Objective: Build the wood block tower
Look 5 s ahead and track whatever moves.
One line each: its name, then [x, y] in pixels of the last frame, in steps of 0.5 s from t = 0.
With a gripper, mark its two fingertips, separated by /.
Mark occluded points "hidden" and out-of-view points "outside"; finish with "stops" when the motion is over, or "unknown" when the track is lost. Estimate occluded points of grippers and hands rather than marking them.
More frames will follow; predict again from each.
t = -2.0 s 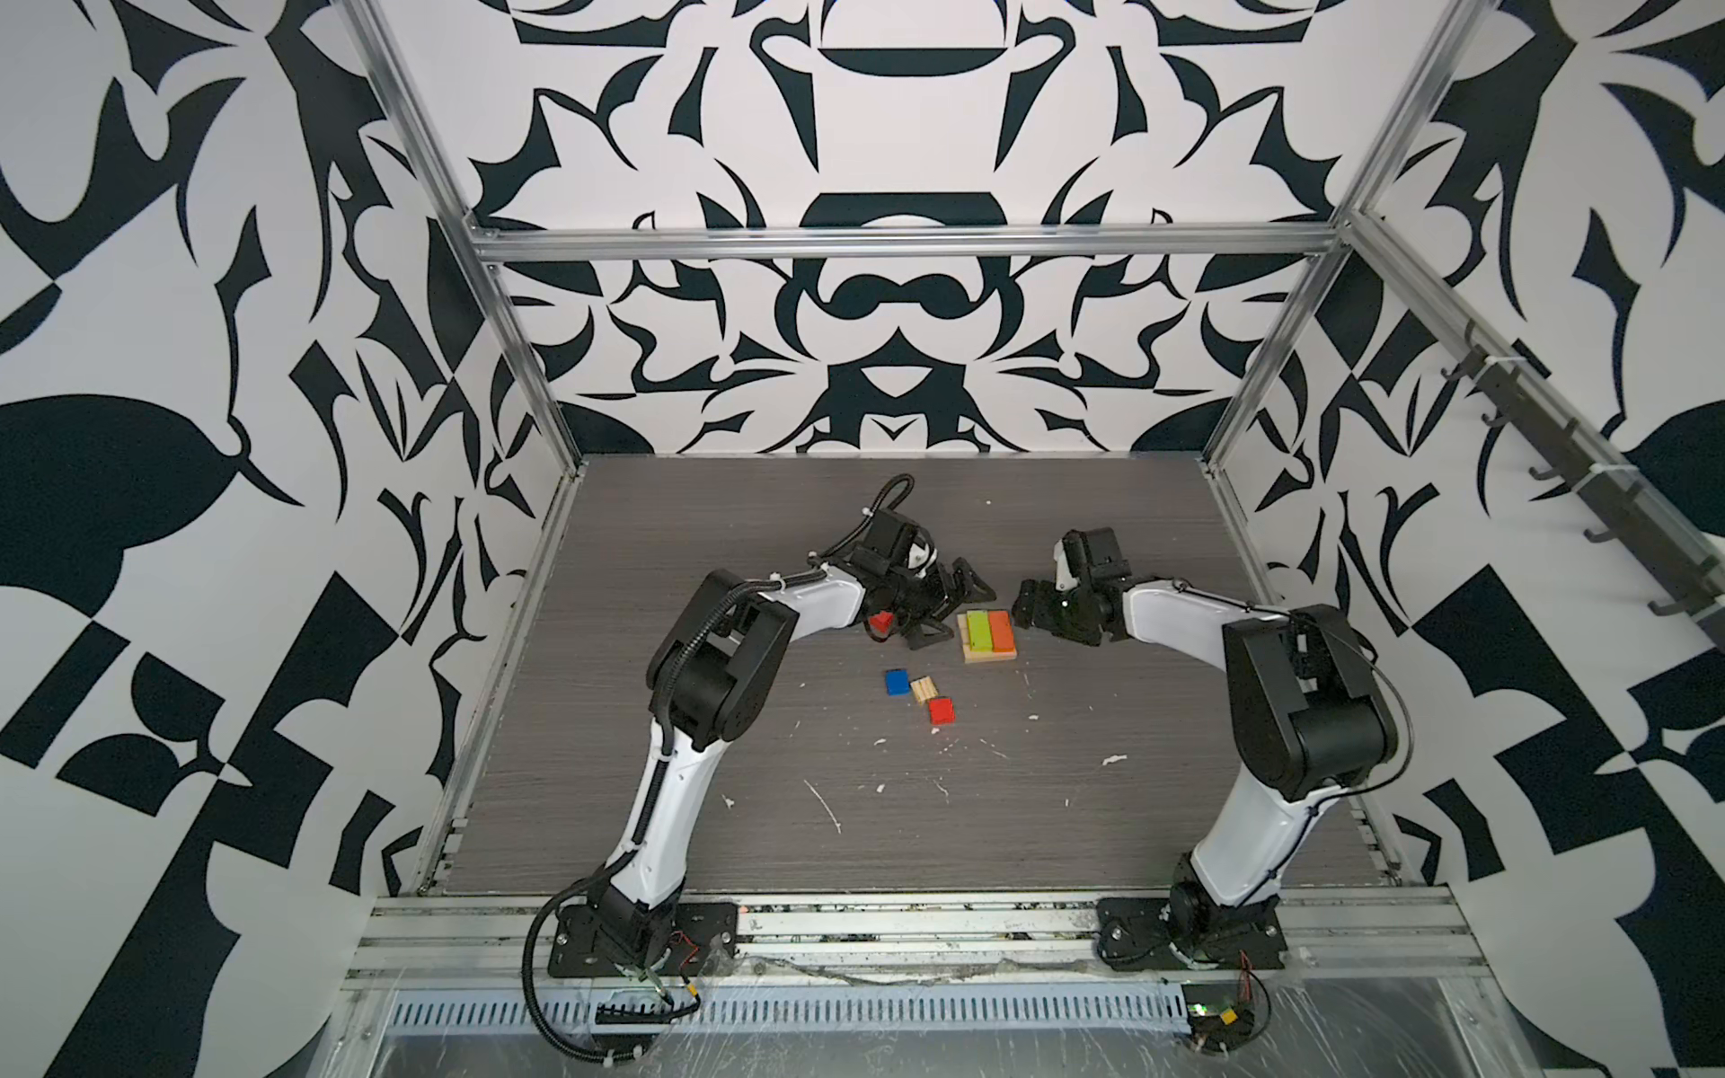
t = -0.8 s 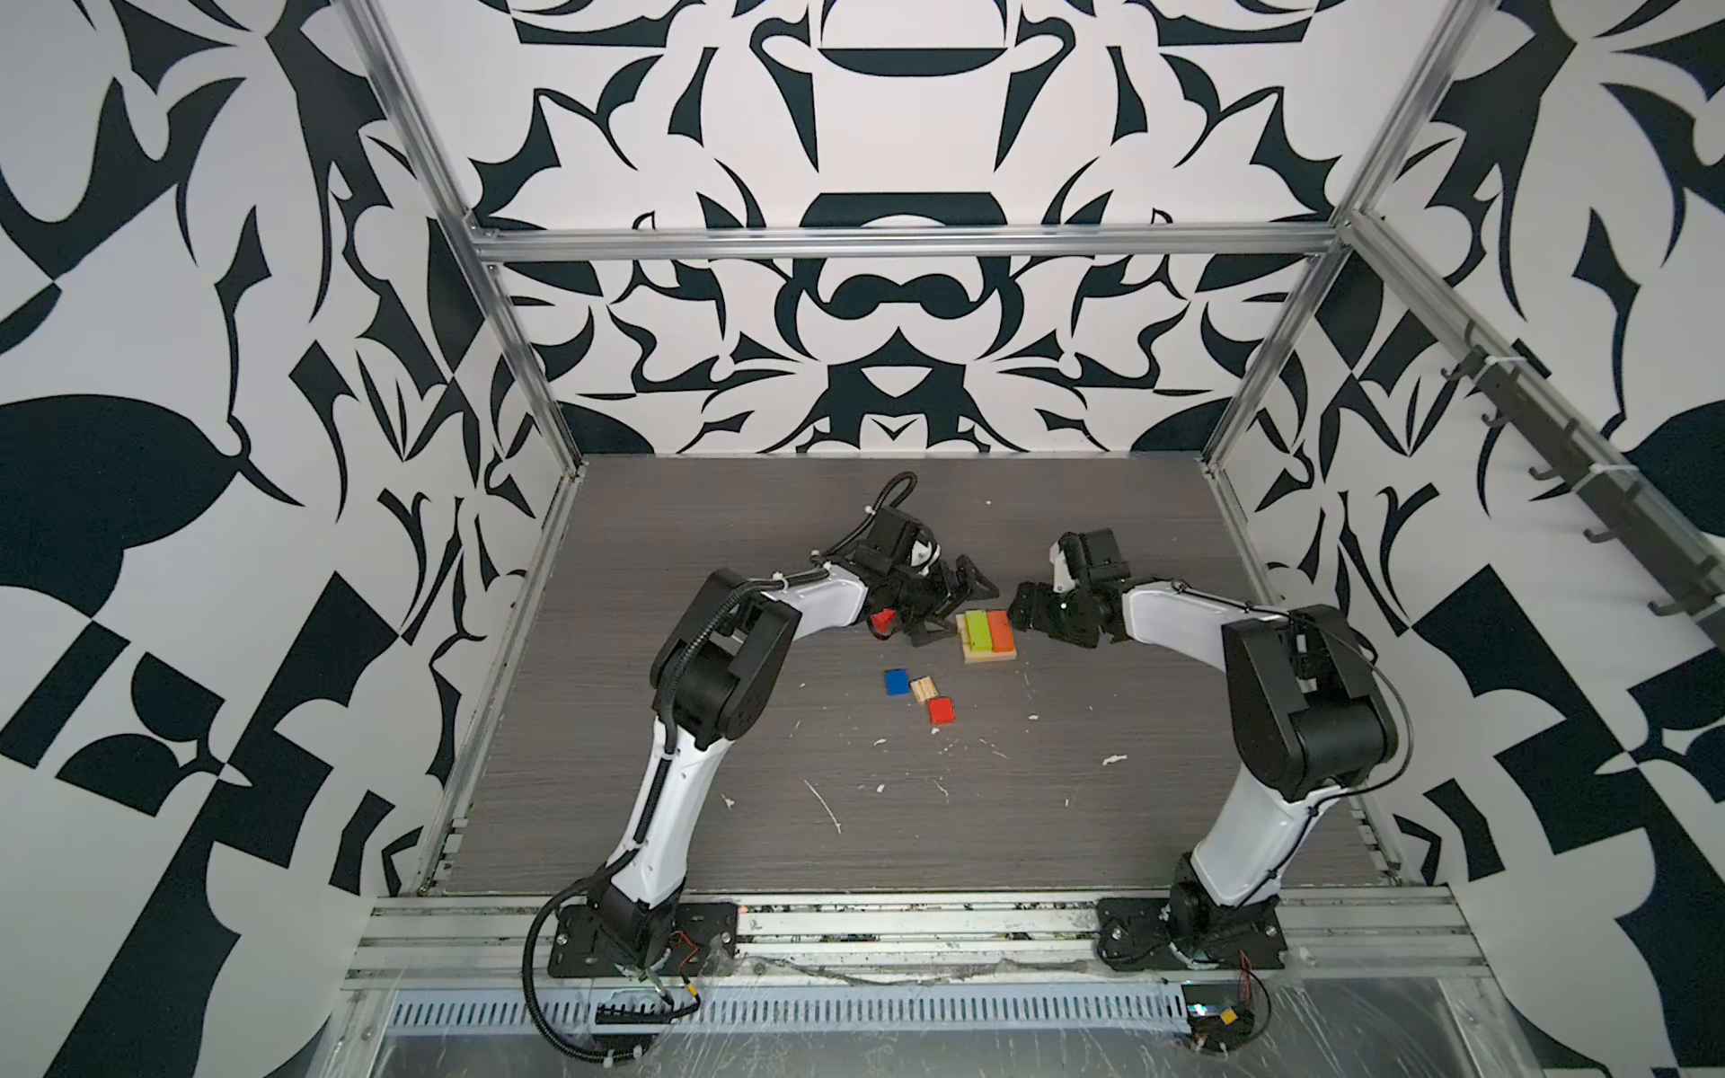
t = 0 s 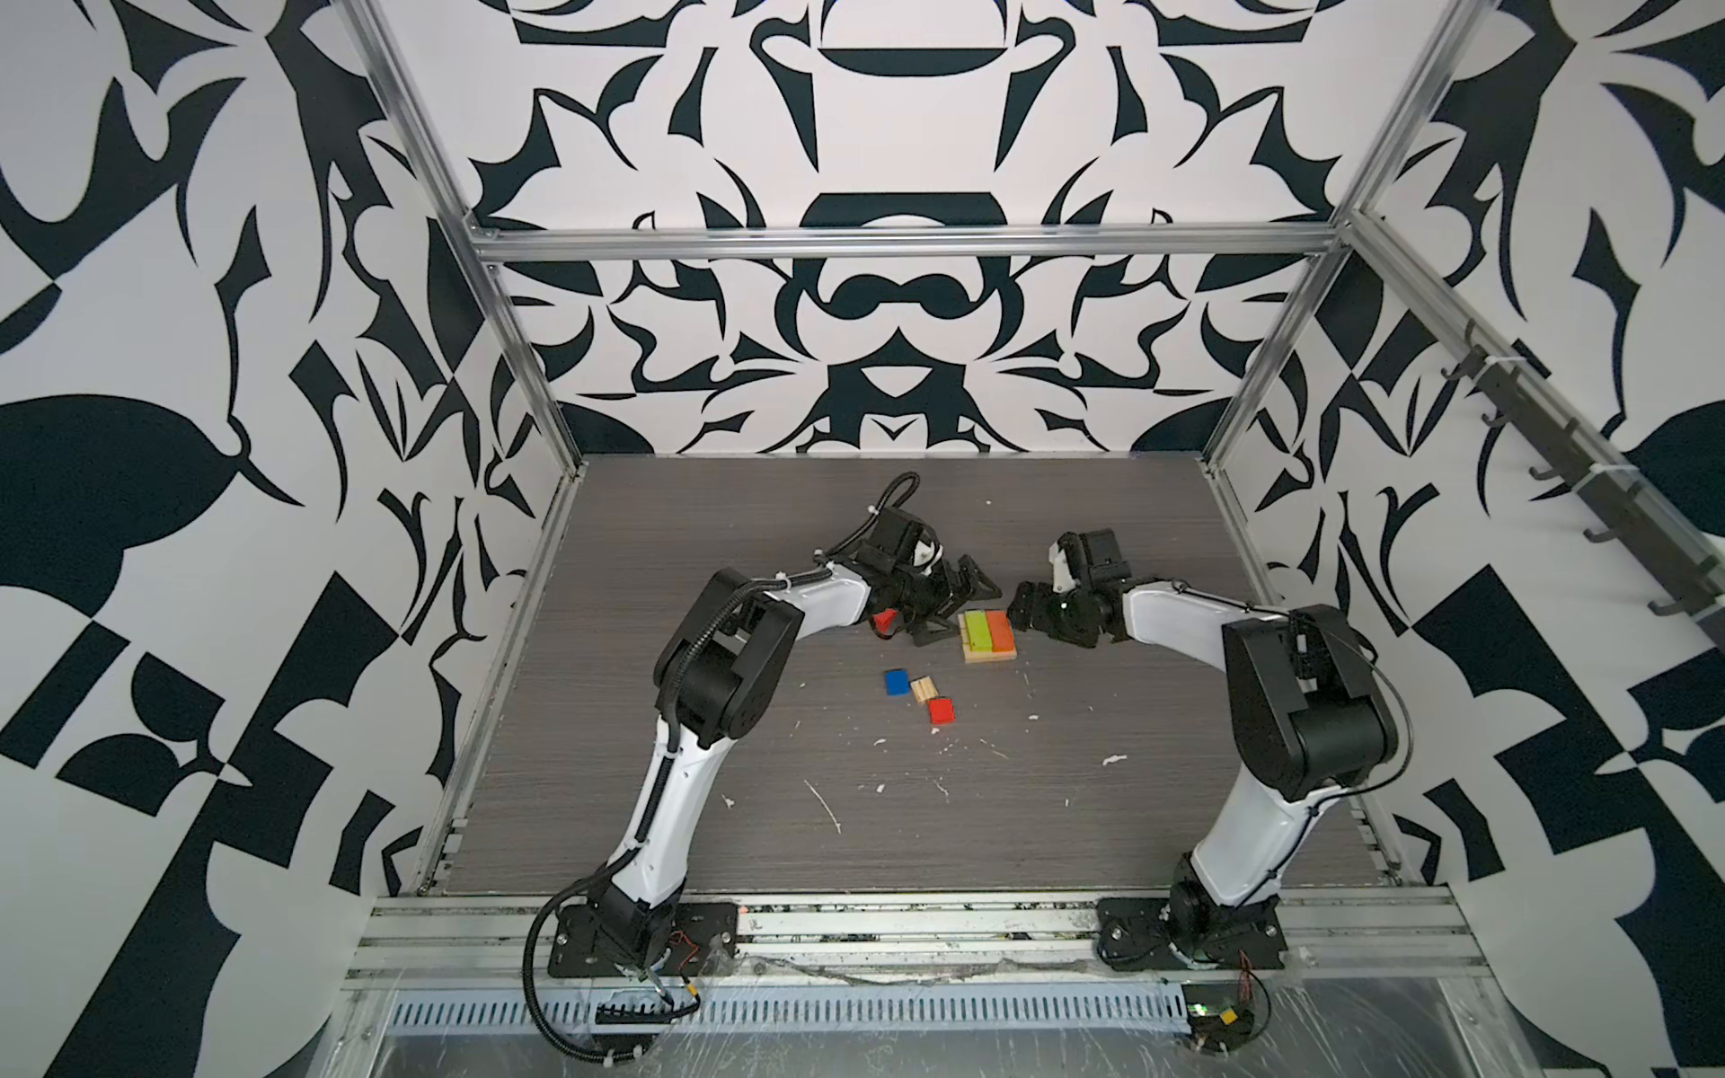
robot's left gripper: [960, 631]/[1001, 595] [960, 631]/[1001, 595] [952, 626]/[996, 593] [938, 585]/[983, 553] [868, 596]/[912, 562] [817, 607]/[857, 570] [796, 616]/[840, 585] [794, 625]/[839, 594] [794, 626]/[838, 594] stops
robot's right gripper: [1007, 614]/[1051, 626] [1012, 614]/[1057, 627] [1022, 595]/[1069, 609] [1018, 602]/[1065, 612] [950, 601]/[995, 595] [892, 610]/[933, 593] [871, 610]/[907, 584] [868, 625]/[897, 600] [871, 620]/[896, 600] [887, 567]/[922, 555] [936, 607]/[974, 599]

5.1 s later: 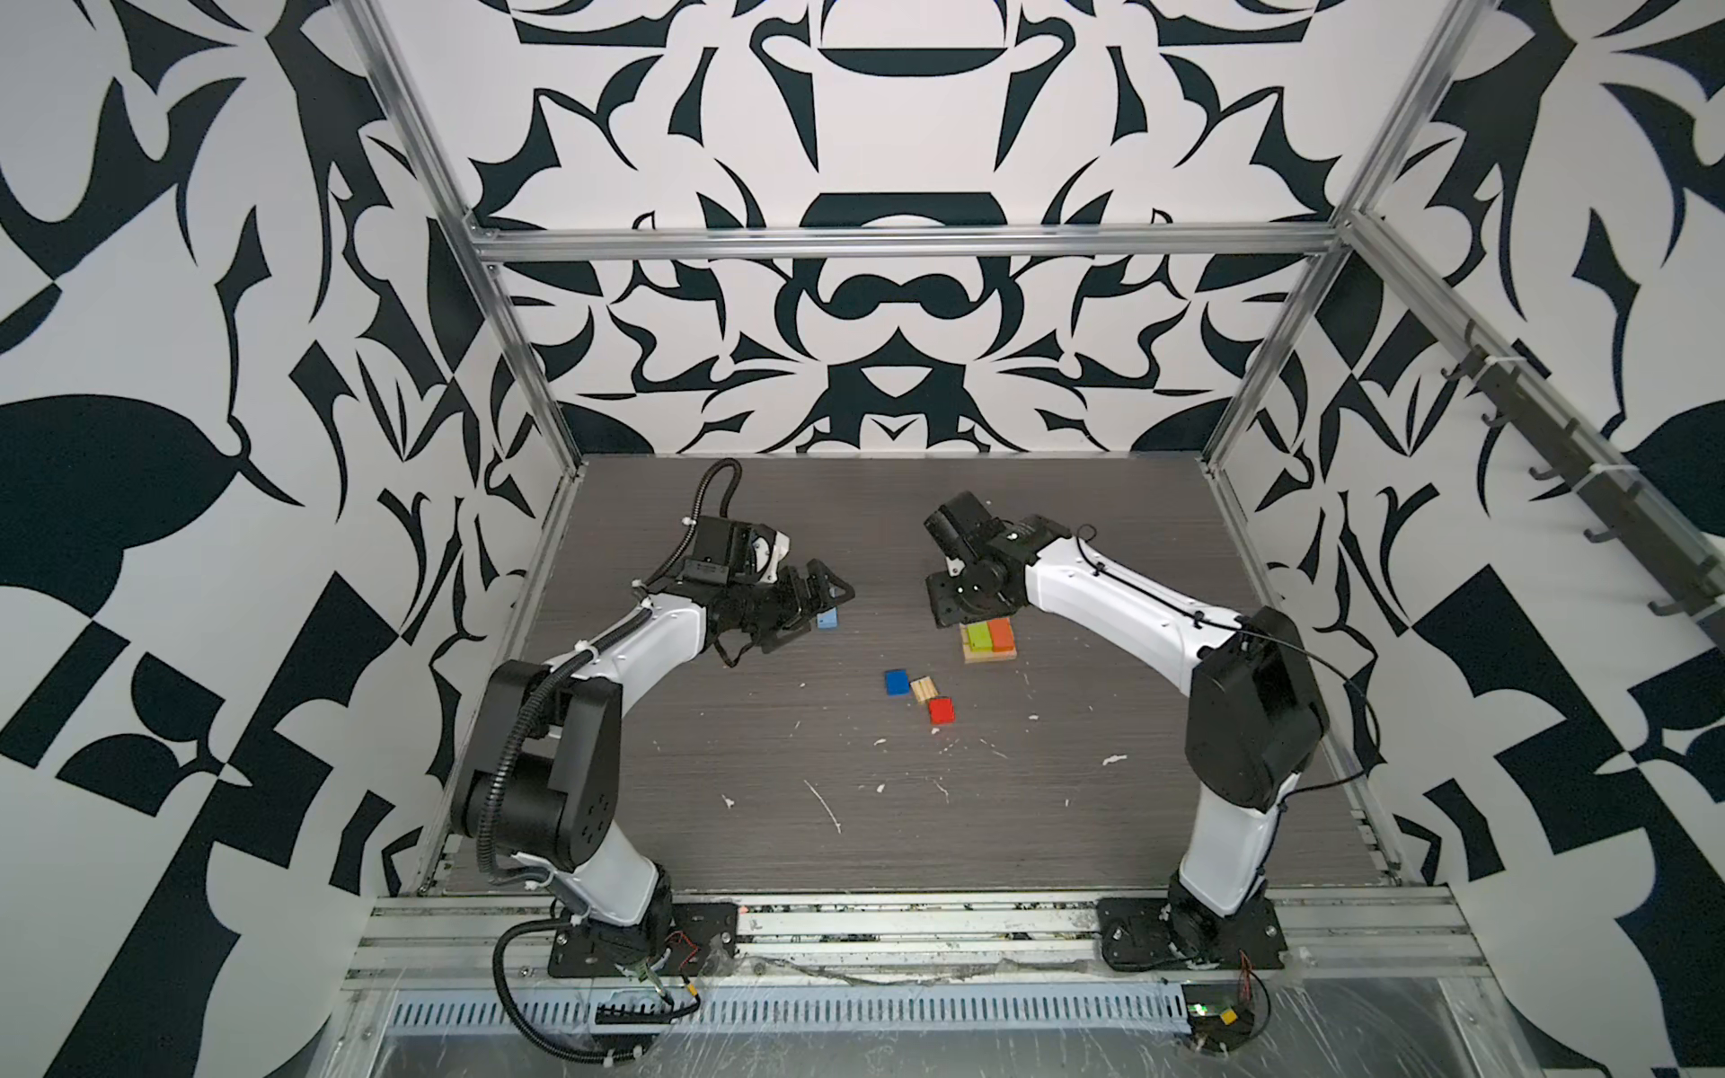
robot's right gripper: [941, 609]/[979, 602] [974, 619]/[1012, 617] [972, 618]/[1010, 616] [972, 627]/[1008, 624] [972, 628]/[1009, 624] [970, 624]/[1007, 621] [970, 624]/[1006, 620] [966, 624]/[1010, 620] [960, 623]/[1015, 616] [961, 595]/[1021, 586] [970, 583]/[1030, 575]

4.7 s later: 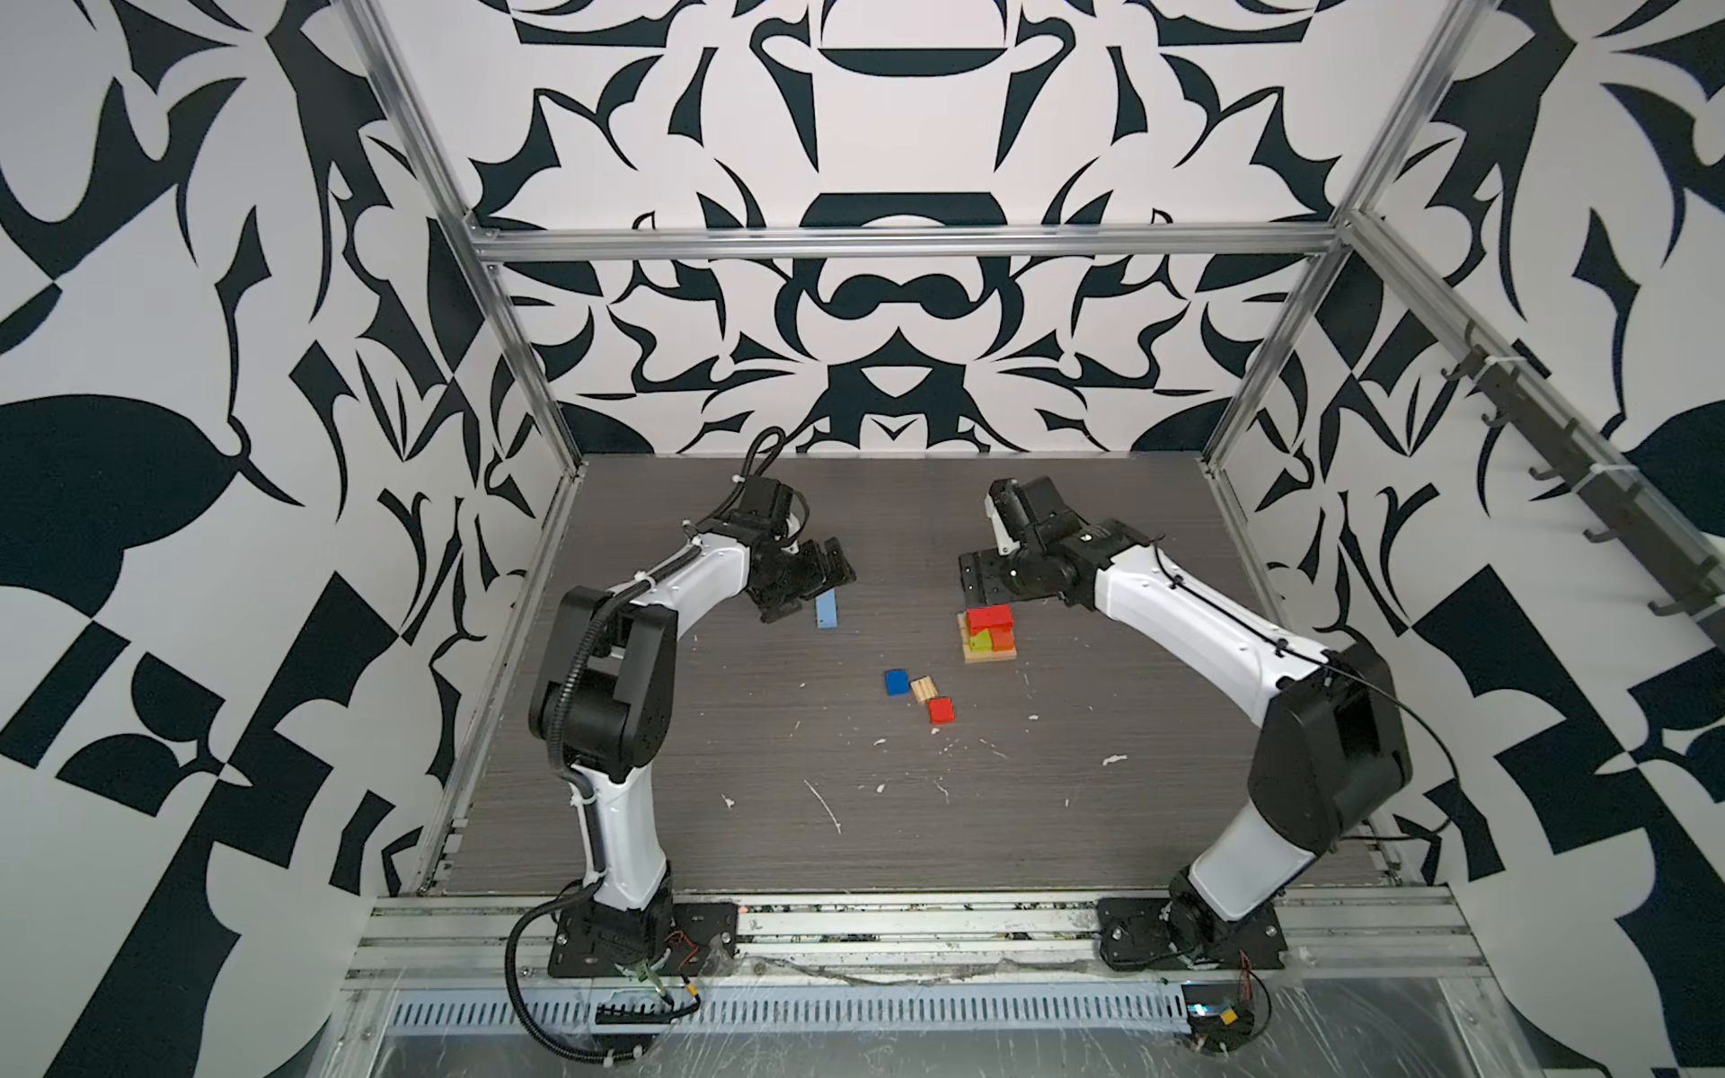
robot's left gripper: [802, 606]/[855, 578] [810, 602]/[861, 574] [839, 593]/[886, 563] [856, 600]/[904, 571] [789, 566]/[837, 534] [734, 602]/[783, 567] [733, 611]/[782, 579] [734, 613]/[783, 580] [735, 612]/[784, 579] [739, 615]/[786, 581] [752, 621]/[797, 587]
robot's right gripper: [962, 583]/[1023, 575] [976, 593]/[1036, 585] [979, 594]/[1037, 586] [966, 602]/[1022, 595] [886, 611]/[944, 608] [842, 628]/[900, 630] [828, 623]/[882, 627] [814, 616]/[866, 618] [827, 625]/[871, 620] [834, 628]/[872, 621] [851, 607]/[887, 599]

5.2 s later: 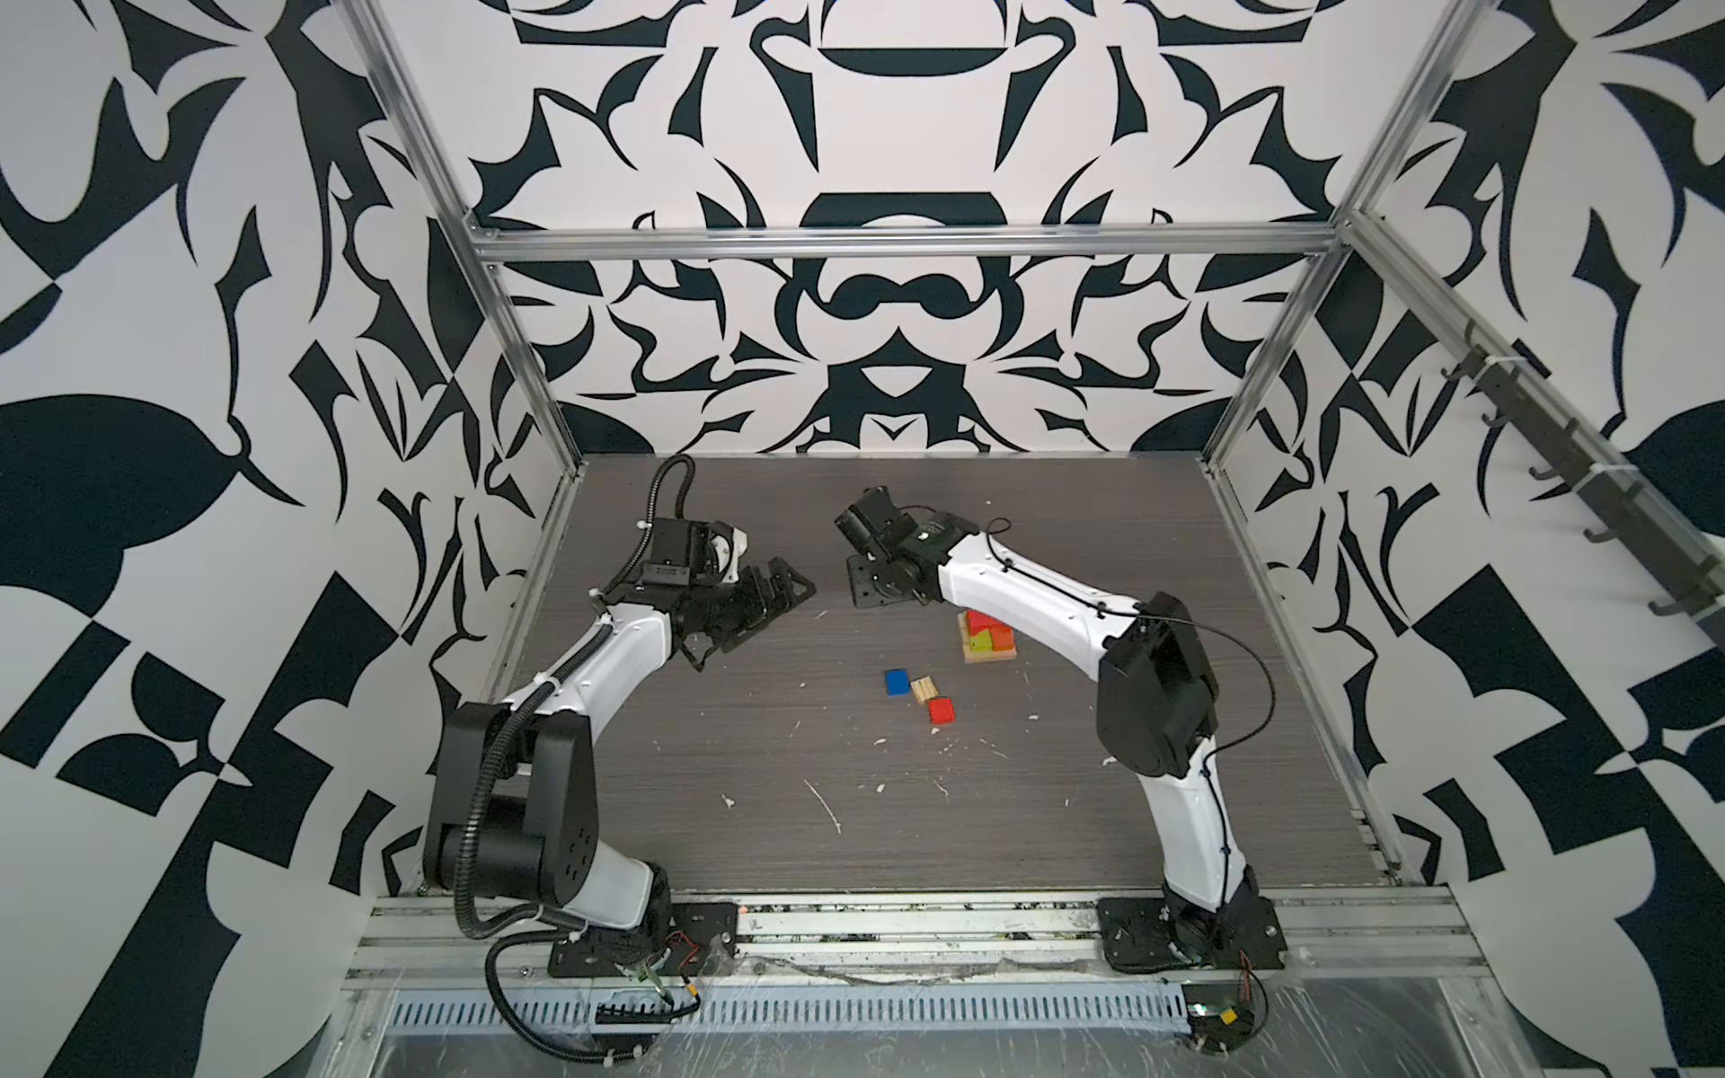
robot's left gripper: [769, 621]/[815, 590] [817, 603]/[864, 578] [830, 595]/[875, 570] [834, 597]/[878, 571] [836, 598]/[881, 573] [838, 599]/[883, 574] stops
robot's right gripper: [863, 585]/[900, 578] [927, 593]/[966, 587] [969, 609]/[1006, 605] [969, 614]/[1006, 608] [972, 617]/[1009, 611] [972, 619]/[1009, 613] [972, 618]/[1010, 611] [971, 616]/[1010, 610] [970, 620]/[1011, 613] [964, 621]/[1016, 613] [967, 612]/[1024, 603]

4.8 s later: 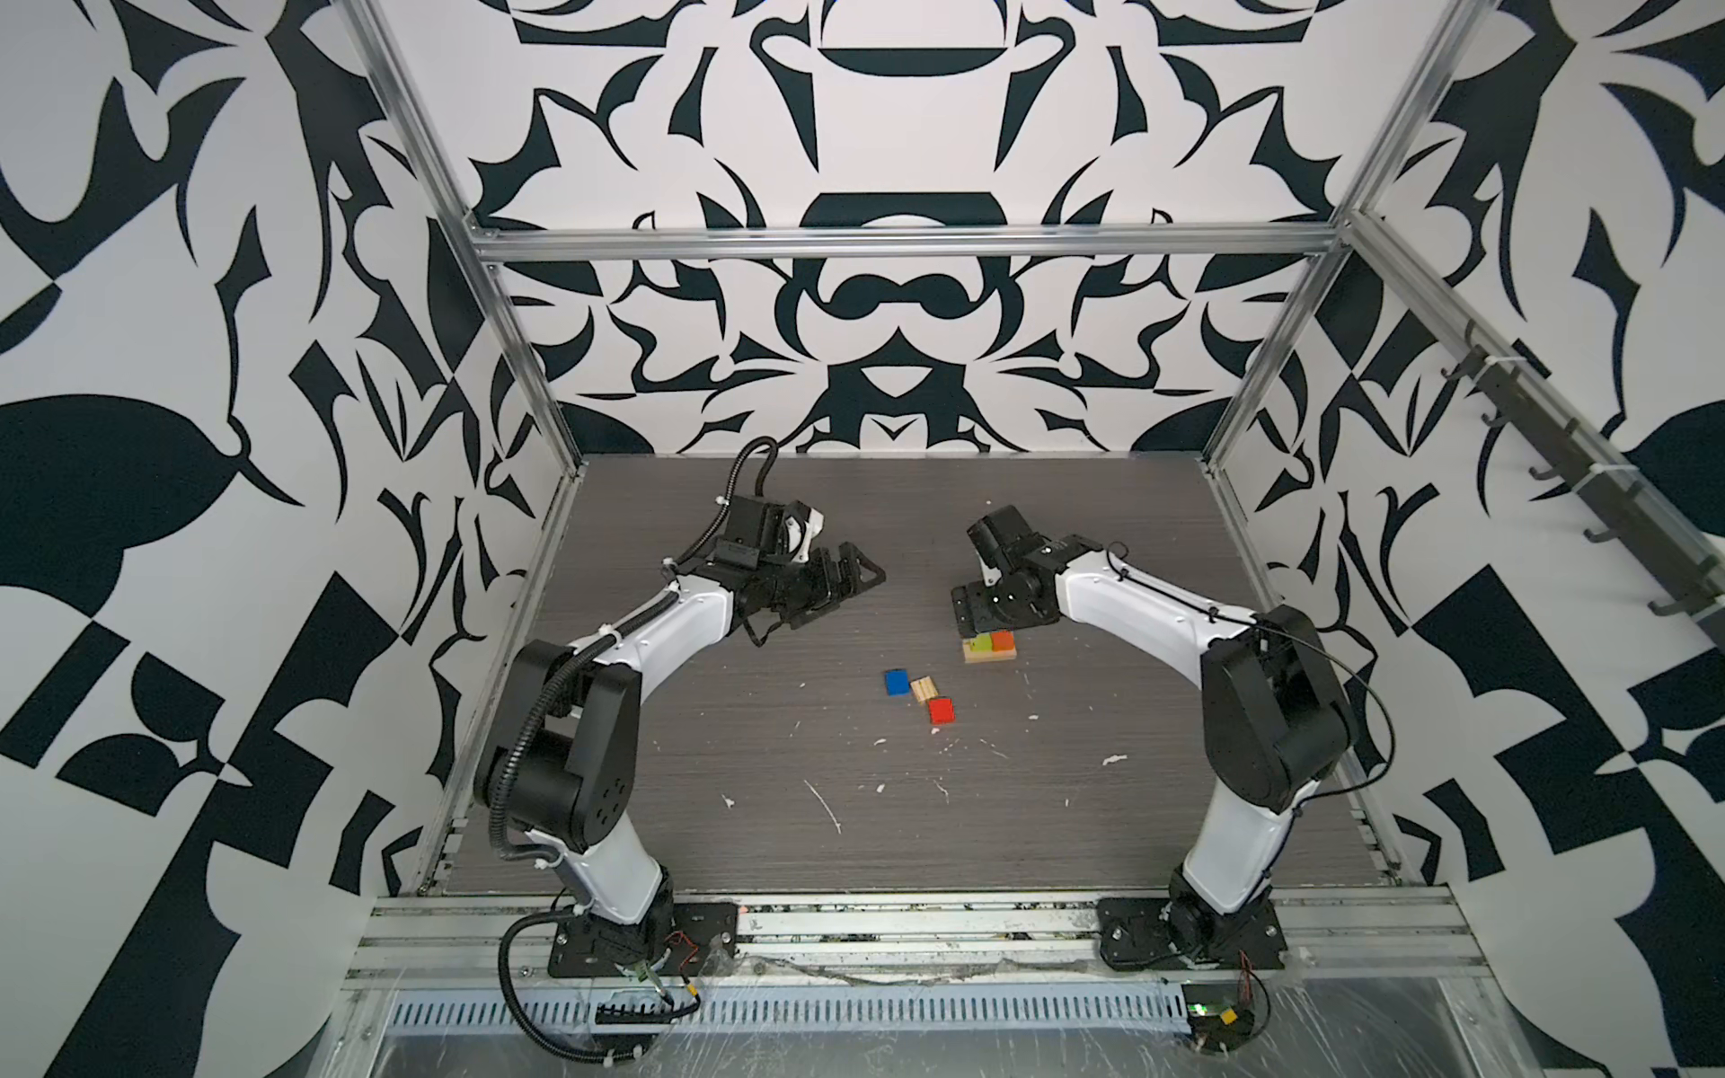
robot's right gripper: [963, 620]/[1019, 611] [975, 602]/[1030, 594] [982, 646]/[1030, 638] [948, 695]/[989, 683] [925, 715]/[960, 706] [929, 718]/[955, 711] [932, 711]/[953, 705] [937, 658]/[958, 652] [961, 614]/[982, 609] [978, 606]/[999, 602] [982, 614]/[1002, 610]

